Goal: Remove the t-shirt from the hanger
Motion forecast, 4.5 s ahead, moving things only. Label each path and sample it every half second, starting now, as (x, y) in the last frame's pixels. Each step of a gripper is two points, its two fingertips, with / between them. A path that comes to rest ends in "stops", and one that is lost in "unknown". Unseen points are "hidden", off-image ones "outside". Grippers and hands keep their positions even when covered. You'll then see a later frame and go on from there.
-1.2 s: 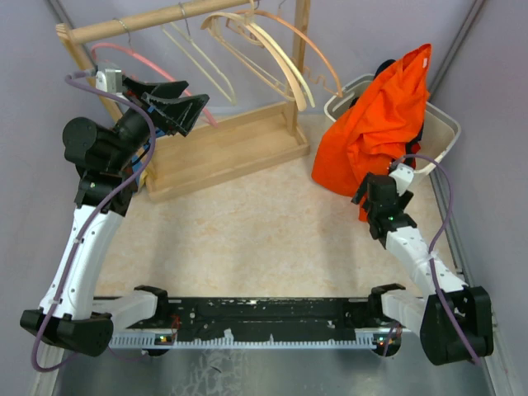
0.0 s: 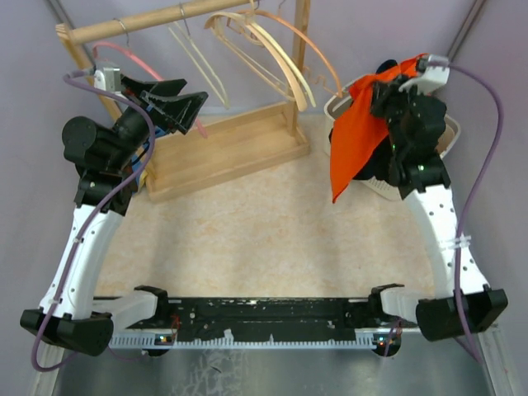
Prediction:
orange t-shirt: (371, 117) (384, 97) (377, 114) (375, 120) (378, 120) (380, 120) stops
robot's left gripper: (185, 81)/(205, 92) (182, 74)/(202, 85) (185, 72)/(205, 88) (186, 72)/(204, 92) (177, 72)/(196, 96) (173, 76)/(195, 97) (176, 110)/(198, 124) (173, 160)/(195, 170) (177, 184)/(200, 188) (178, 189)/(200, 193)
robot's right gripper: (377, 82)/(377, 82) (417, 25)/(417, 25) (404, 78)/(405, 78) (389, 111)/(390, 111) (379, 123)/(387, 126) (389, 102)/(410, 110) (357, 127)/(392, 132) (323, 175)/(357, 174) (310, 207)/(341, 204) (299, 223)/(329, 217)

